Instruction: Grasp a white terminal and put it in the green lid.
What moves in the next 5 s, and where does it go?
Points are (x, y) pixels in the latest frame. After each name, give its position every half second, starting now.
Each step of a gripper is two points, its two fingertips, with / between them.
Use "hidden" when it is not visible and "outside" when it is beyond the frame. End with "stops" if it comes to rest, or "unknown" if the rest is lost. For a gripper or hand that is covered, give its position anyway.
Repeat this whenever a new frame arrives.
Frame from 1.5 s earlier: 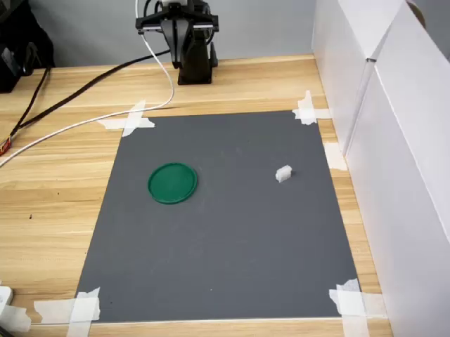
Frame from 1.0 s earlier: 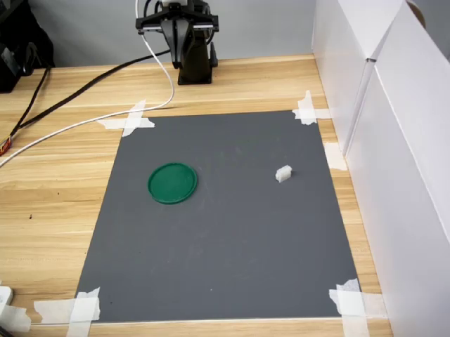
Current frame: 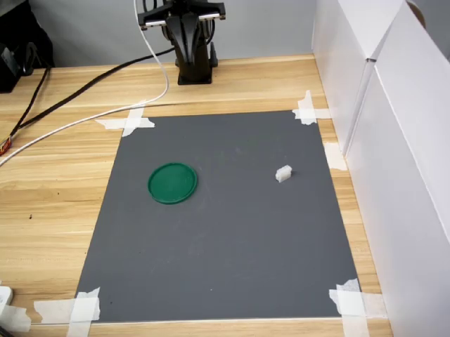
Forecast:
gripper: (191, 67)/(191, 67) (214, 73)/(214, 73) (246, 83)/(245, 83) (278, 95)/(252, 113) (296, 91)/(270, 118) (302, 117)/(273, 143) (300, 134)/(271, 159) (299, 149)/(270, 173) (301, 161)/(273, 184) (298, 168)/(274, 186) (293, 169)/(279, 180)

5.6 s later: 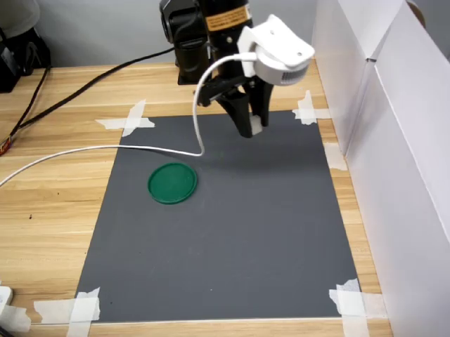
white terminal block: (255, 125) (236, 122) (217, 118) (199, 115) (188, 132) (177, 150) (171, 160) (169, 166) (143, 184) (130, 183) (130, 183)
gripper: (266, 126)/(250, 137) (199, 118)/(181, 128) (208, 114)/(192, 126) (208, 114)/(194, 126) (206, 135)/(193, 148) (188, 151)/(175, 163) (179, 163)/(166, 176) (177, 163)/(164, 176) (178, 163)/(159, 182) (185, 163)/(164, 182) (137, 160)/(133, 162)

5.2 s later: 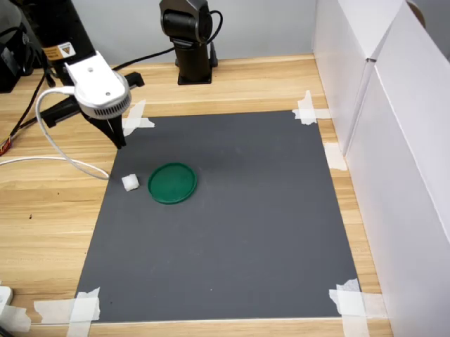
gripper: (122, 147)/(122, 147) (92, 117)/(86, 120) (86, 115)/(77, 119) (52, 105)/(40, 108) (74, 108)/(28, 126) (128, 121)/(86, 147) (137, 145)/(98, 167) (141, 160)/(102, 180) (144, 168)/(106, 188) (143, 174)/(110, 190) (145, 176)/(113, 192)

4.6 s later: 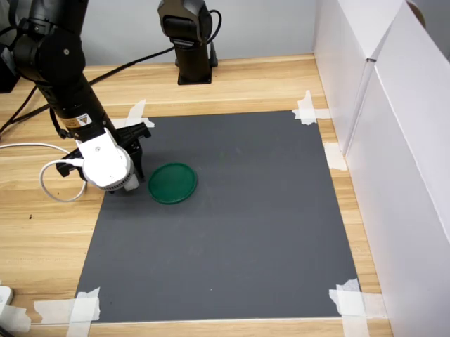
white terminal block: (130, 183) (130, 183) (130, 182) (127, 176) (134, 156) (154, 163) (166, 171) (169, 174) stops
gripper: (143, 174)/(111, 191) (144, 176)/(113, 192) (139, 180)/(121, 190) (136, 173)/(121, 181) (149, 150)/(134, 160) (170, 155)/(156, 166) (173, 168)/(160, 179) (176, 168)/(165, 179) (179, 167)/(154, 189) (175, 122)/(162, 127) (151, 70)/(151, 70)

